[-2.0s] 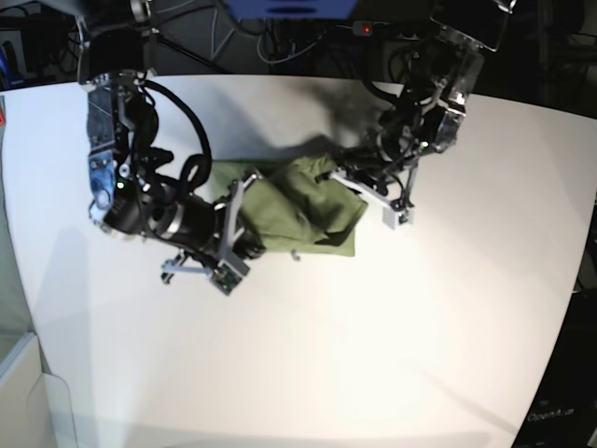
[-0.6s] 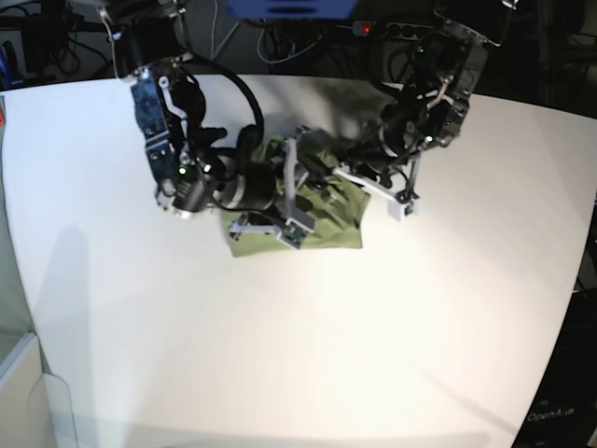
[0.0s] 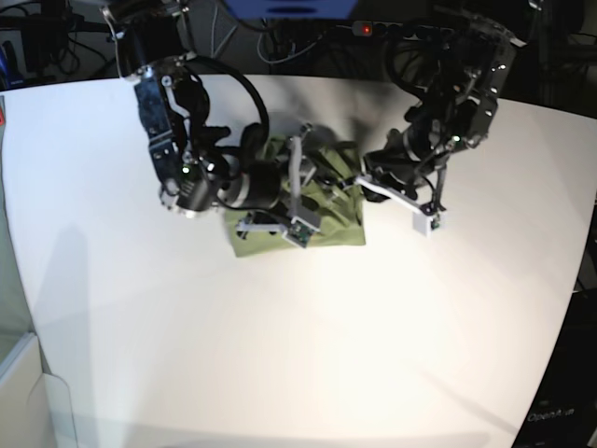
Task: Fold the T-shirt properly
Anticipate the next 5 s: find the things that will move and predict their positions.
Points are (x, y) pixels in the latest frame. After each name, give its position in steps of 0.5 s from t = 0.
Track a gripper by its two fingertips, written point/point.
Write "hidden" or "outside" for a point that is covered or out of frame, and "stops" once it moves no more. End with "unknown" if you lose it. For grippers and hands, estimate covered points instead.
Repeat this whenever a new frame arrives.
robot's left gripper: (369, 203)/(368, 203) (397, 168)/(396, 168) (429, 147)/(428, 147) stops
robot's right gripper: (334, 182)/(319, 204) (356, 174)/(342, 199) (332, 186)/(318, 210) (308, 197)/(294, 219) (302, 209)/(288, 231) (345, 216)/(334, 240) (358, 198)/(348, 223) (360, 205)/(351, 229) (367, 215)/(364, 222) (367, 214)/(364, 222) (375, 193)/(363, 223)

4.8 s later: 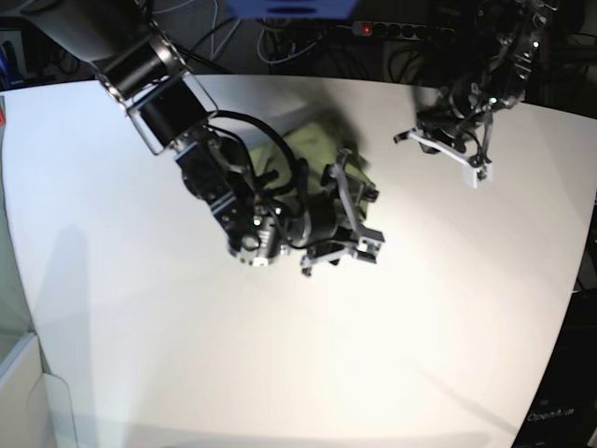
olive green T-shirt: (298, 190) (297, 190) (297, 189) (299, 198) (303, 208) (304, 209) (304, 208) (304, 208) (304, 208) (303, 211) (303, 214)
robot's left gripper: (426, 148)/(425, 149) (426, 148)/(425, 149) (426, 149)/(425, 149) (426, 149)/(425, 149) (425, 149)/(424, 149) (406, 167)/(404, 167) (416, 214)/(415, 214) (406, 209)/(405, 210) (382, 207)/(381, 207) stops
robot's right gripper: (375, 197)/(363, 226) (371, 207)/(368, 213) (364, 221)/(363, 223) (366, 242)/(366, 245) (369, 265)/(368, 267) (375, 263)/(374, 265) (370, 261)/(369, 264) (369, 261)/(368, 263) (368, 261)/(368, 263) (369, 269)/(368, 271) (376, 280)/(375, 282)

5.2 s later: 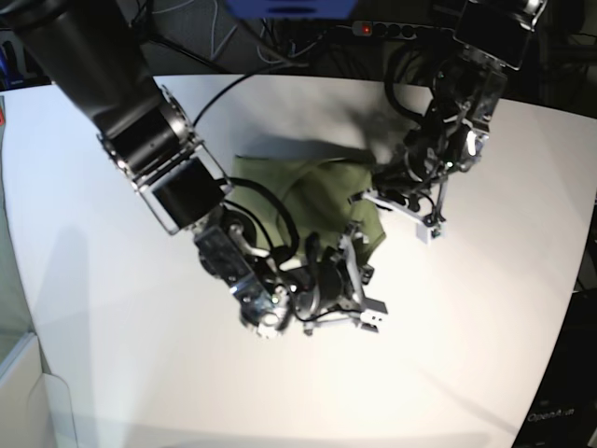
olive green T-shirt: (303, 212) (303, 212) (303, 212) (303, 212) (303, 212) (299, 216) (296, 219) (295, 220) (291, 224) (284, 229) (284, 234)
robot's left gripper: (383, 206)/(382, 206) (383, 205)/(381, 205) (382, 203)/(381, 204) (393, 185)/(391, 186) (407, 169)/(406, 170) (397, 166)/(396, 166) (353, 138)/(352, 138) (347, 146)/(346, 146) (355, 162)/(353, 162) (353, 220)/(352, 220) (334, 265)/(333, 265)
robot's right gripper: (371, 273)/(370, 275) (365, 275)/(364, 277) (369, 272)/(366, 280) (366, 261)/(354, 289) (343, 270)/(333, 301) (301, 252)/(294, 282) (275, 276)/(274, 280) (277, 287)/(276, 291) (200, 308)/(198, 311) (204, 252)/(201, 254) (238, 202)/(236, 204)

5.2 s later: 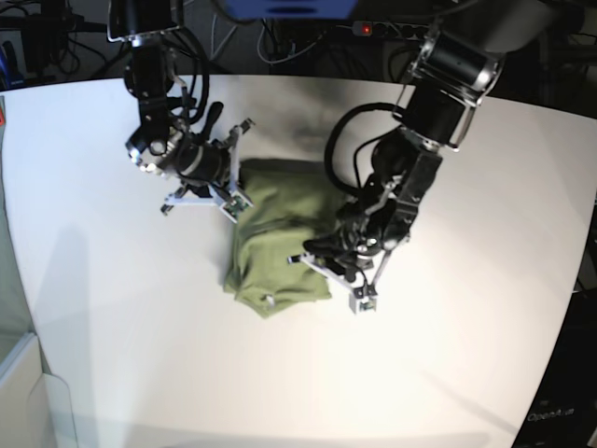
robot's left gripper: (329, 274)/(328, 274) (379, 266)/(377, 266) (440, 185)/(439, 185) (456, 177)/(455, 177) (456, 177)/(455, 177) (456, 177)/(454, 177) (456, 177)/(454, 177) (456, 175)/(454, 175) stops
robot's right gripper: (242, 188)/(240, 190) (219, 197)/(217, 199) (240, 219)/(238, 221) (274, 202)/(272, 204) (275, 190)/(273, 191) (258, 226)/(256, 228) (305, 201)/(303, 204) (319, 203)/(317, 205) (329, 192)/(328, 194) (311, 246)/(309, 248) (294, 291)/(292, 293)

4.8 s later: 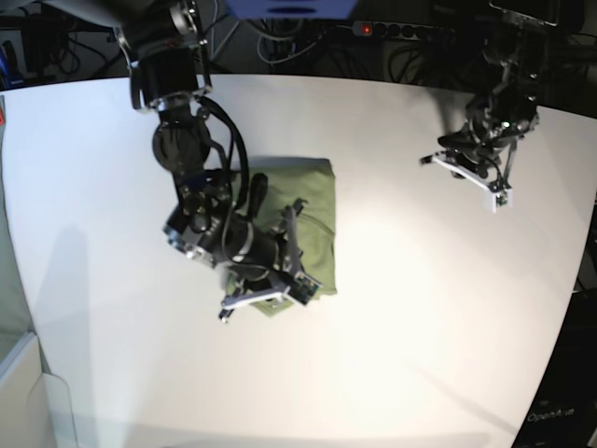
robot's left gripper: (456, 173)/(455, 173) (456, 172)/(455, 172) (456, 172)/(454, 172) (456, 172)/(454, 172) (454, 169)/(452, 169) (487, 177)/(486, 178) (480, 97)/(479, 97) (444, 47)/(443, 47) (424, 23)/(422, 22) (394, 31)/(393, 31) (395, 42)/(394, 43)
robot's right gripper: (304, 288)/(302, 290) (280, 285)/(278, 287) (259, 280)/(257, 282) (262, 274)/(260, 276) (227, 299)/(225, 301) (169, 184)/(168, 185) (144, 96)/(143, 97) (168, 35)/(167, 35) (179, 16)/(178, 16) (185, 35)/(184, 35) (186, 33)/(185, 33)

